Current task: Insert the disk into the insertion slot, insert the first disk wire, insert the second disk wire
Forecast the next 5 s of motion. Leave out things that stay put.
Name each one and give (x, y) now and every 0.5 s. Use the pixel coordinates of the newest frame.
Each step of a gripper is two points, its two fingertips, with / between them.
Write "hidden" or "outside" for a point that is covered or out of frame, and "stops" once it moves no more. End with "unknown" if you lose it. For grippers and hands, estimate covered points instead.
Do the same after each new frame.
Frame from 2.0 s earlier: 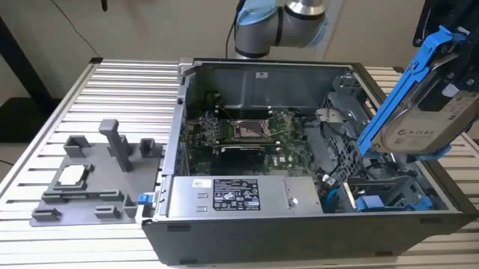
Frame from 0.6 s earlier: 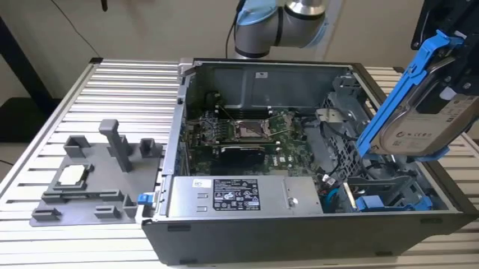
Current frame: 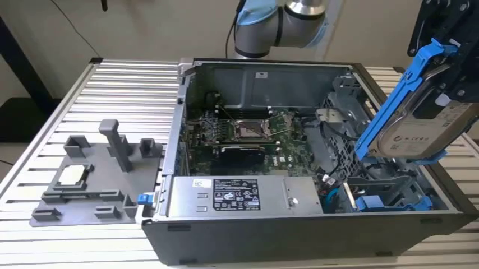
hard drive in blue caddy: (431, 108) (429, 111) (426, 115) (424, 119) (421, 123) (420, 126) (418, 130) (415, 136) (411, 141) (409, 145) (407, 149)
gripper: (410, 103)/(422, 116) (408, 107)/(419, 120) (406, 110)/(417, 124) (404, 114)/(415, 127) (403, 117)/(414, 130) (403, 120)/(413, 133) (401, 123)/(411, 137) (399, 128)/(409, 141) (398, 133)/(407, 146) (397, 137)/(406, 150) (396, 141)/(405, 154)

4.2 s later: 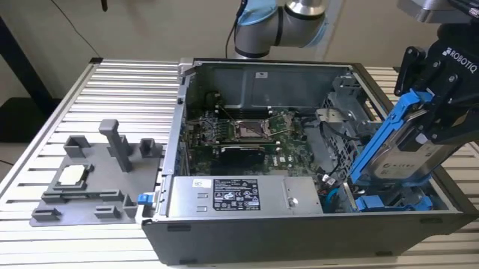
hard drive in blue caddy: (410, 143) (408, 147) (406, 151) (403, 154) (401, 158) (399, 162) (397, 166) (394, 170) (393, 173) (383, 191) (376, 205)
gripper: (397, 135)/(407, 148) (396, 139)/(405, 152) (396, 142)/(405, 156) (393, 146)/(402, 160) (390, 150)/(399, 163) (388, 154)/(396, 167) (385, 158)/(393, 171) (383, 162)/(391, 175) (381, 164)/(389, 177) (380, 161)/(391, 179) (381, 160)/(392, 177)

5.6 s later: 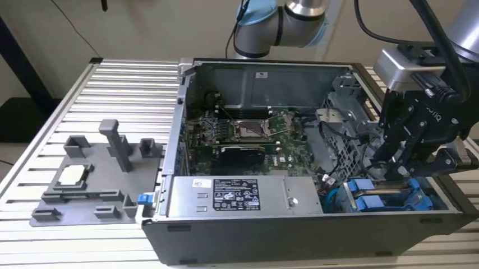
gripper: (382, 159)/(393, 177) (382, 159)/(393, 177) (382, 159)/(393, 177) (383, 159)/(394, 177) (389, 158)/(401, 175) (393, 153)/(404, 171) (397, 153)/(409, 170) (401, 152)/(412, 169) (400, 149)/(412, 166) stops

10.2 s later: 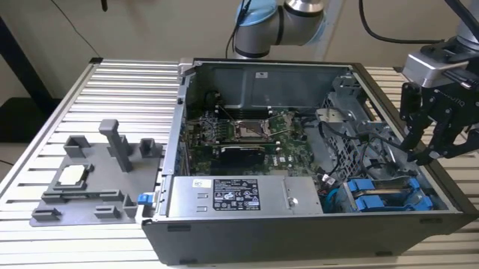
black disk cable: (382, 139) (382, 139) (382, 139) (381, 139) (381, 140) (381, 140) (381, 141) (378, 143) (377, 145) stops
gripper: (408, 148)/(423, 162) (408, 147)/(424, 161) (409, 147)/(424, 161) (412, 151)/(420, 158) (414, 152)/(419, 157) (413, 153)/(418, 157) (409, 154)/(414, 158) (406, 156)/(411, 160) (405, 159)/(410, 163) (403, 162)/(408, 166) (407, 167)/(411, 172)

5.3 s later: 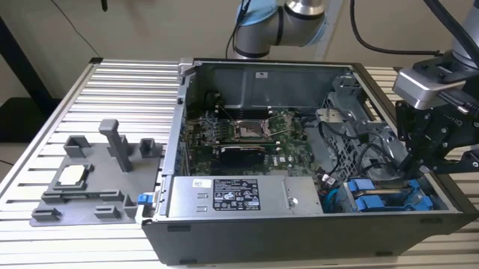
gripper: (408, 170)/(413, 175) (408, 169)/(413, 174) (405, 163)/(409, 168) (404, 164)/(408, 169) (403, 167)/(407, 172) (402, 169)/(405, 174) (400, 171)/(404, 176) stops

